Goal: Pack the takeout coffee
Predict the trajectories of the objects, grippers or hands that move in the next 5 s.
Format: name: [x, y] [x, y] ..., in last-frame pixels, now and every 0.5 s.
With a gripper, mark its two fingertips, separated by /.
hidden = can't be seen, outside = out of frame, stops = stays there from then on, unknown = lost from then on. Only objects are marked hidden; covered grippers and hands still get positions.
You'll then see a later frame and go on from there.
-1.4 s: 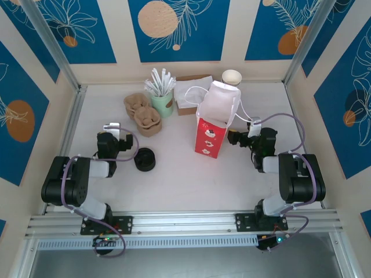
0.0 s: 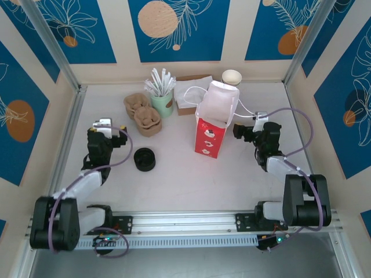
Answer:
green paper cup: [230, 82] [230, 82] [230, 82] [230, 82] [230, 82] [230, 82] [230, 82] [231, 78] [235, 67] [255, 78] [257, 125]
robot's left gripper: [100, 128]/[121, 127] [88, 120]/[111, 115] [90, 115]/[113, 108] [101, 121]/[122, 116] [103, 122]/[123, 117] [103, 122]/[123, 117] [103, 123]/[123, 117] [103, 123]/[123, 118] [102, 119]/[123, 114] [104, 119]/[124, 114] [111, 125]/[130, 122]
robot's right gripper: [238, 124]/[257, 123] [255, 122]/[275, 128] [259, 86]/[273, 96] [243, 75]/[253, 81] [237, 74]/[245, 78] [237, 75]/[244, 79] [239, 78]/[242, 79] [242, 73]/[242, 74] [247, 62]/[248, 62] [273, 67]/[273, 67] [277, 125]/[278, 125]

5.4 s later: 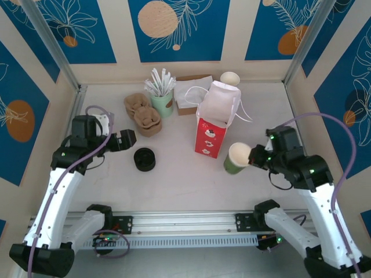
green paper cup: [238, 158] [201, 171] [185, 172] [178, 171] stops
black cup lid: [144, 158] [144, 158] [144, 158] [144, 158] [144, 158] [144, 158] [144, 158] [145, 158] [145, 157] [144, 152] [146, 138]
robot's left gripper: [116, 139]/[134, 135] [121, 148]/[138, 144] [122, 156]/[139, 151] [124, 159]/[140, 154] [128, 161]/[140, 157] [131, 160]/[141, 158] [133, 157]/[139, 156] [134, 157]/[139, 156] [134, 157]/[138, 156] [134, 153]/[137, 152] [136, 140]/[138, 139]
robot's right gripper: [252, 154]/[252, 154] [213, 165]/[213, 165] [193, 163]/[193, 163] [188, 163]/[189, 163] [185, 162]/[188, 162] [181, 159]/[190, 158] [181, 153]/[191, 151] [187, 149]/[197, 148] [191, 147]/[200, 147] [192, 147]/[201, 146] [187, 145]/[195, 145]

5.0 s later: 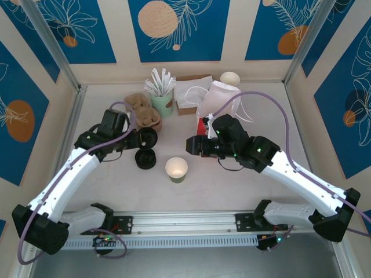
black cup lid: [146, 138] [153, 139] [154, 141] [155, 140] [158, 141] [159, 140] [162, 139] [172, 142] [183, 146] [184, 148] [185, 149]
robot's left gripper: [136, 139]/[138, 139] [144, 139]/[146, 139] [145, 140]/[147, 140] [146, 139]/[148, 139] [147, 139]/[149, 140] [147, 139]/[149, 139] [147, 134]/[158, 136] [150, 129]/[163, 144] [161, 136]/[167, 158] [172, 142]/[173, 159] [174, 144]/[174, 154]
robot's right gripper: [186, 145]/[195, 145] [173, 141]/[184, 141] [164, 139]/[175, 139] [162, 141]/[172, 141] [166, 138]/[170, 138] [166, 138]/[170, 138] [169, 137]/[171, 137] [179, 145]/[181, 145] [191, 145]/[192, 146] stops

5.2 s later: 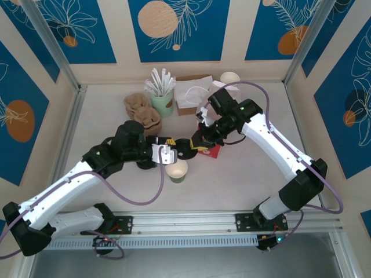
black cup lid: [185, 149] [185, 150] [185, 148] [187, 145] [185, 144] [179, 152] [176, 157] [175, 161] [174, 163] stops
robot's left gripper: [175, 145]/[175, 155] [176, 150]/[176, 156] [176, 148]/[176, 150] [178, 145]/[179, 146] [176, 147]/[176, 148] [171, 153]/[171, 153] [170, 165]/[170, 165] [168, 164]/[168, 164] [167, 164]/[167, 164] [167, 165]/[168, 164] [166, 167]/[169, 166]
robot's right gripper: [192, 148]/[193, 148] [193, 149]/[194, 149] [189, 146]/[195, 148] [194, 134]/[203, 138] [201, 132]/[210, 136] [204, 146]/[212, 150] [198, 162]/[206, 167] [195, 166]/[203, 171] [192, 164]/[200, 169] [188, 165]/[196, 170] [185, 166]/[194, 171]

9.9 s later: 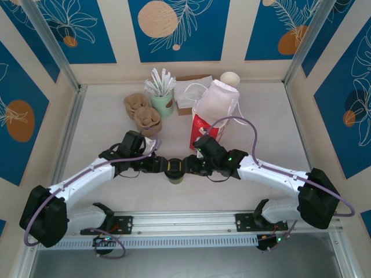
robot's left gripper: [164, 168]/[170, 168] [165, 168]/[170, 168] [165, 168]/[170, 167] [164, 165]/[170, 165] [164, 162]/[171, 162] [166, 160]/[173, 160] [168, 160]/[174, 161] [166, 162]/[172, 162] [165, 154]/[172, 154] [144, 129]/[155, 128] [127, 122]/[137, 116]
robot's right gripper: [182, 168]/[189, 169] [183, 168]/[189, 169] [183, 167]/[189, 169] [185, 168]/[193, 170] [184, 165]/[194, 168] [184, 166]/[195, 168] [185, 166]/[194, 168] [184, 164]/[194, 167] [183, 161]/[193, 163] [187, 155]/[196, 156] [206, 137]/[214, 139]

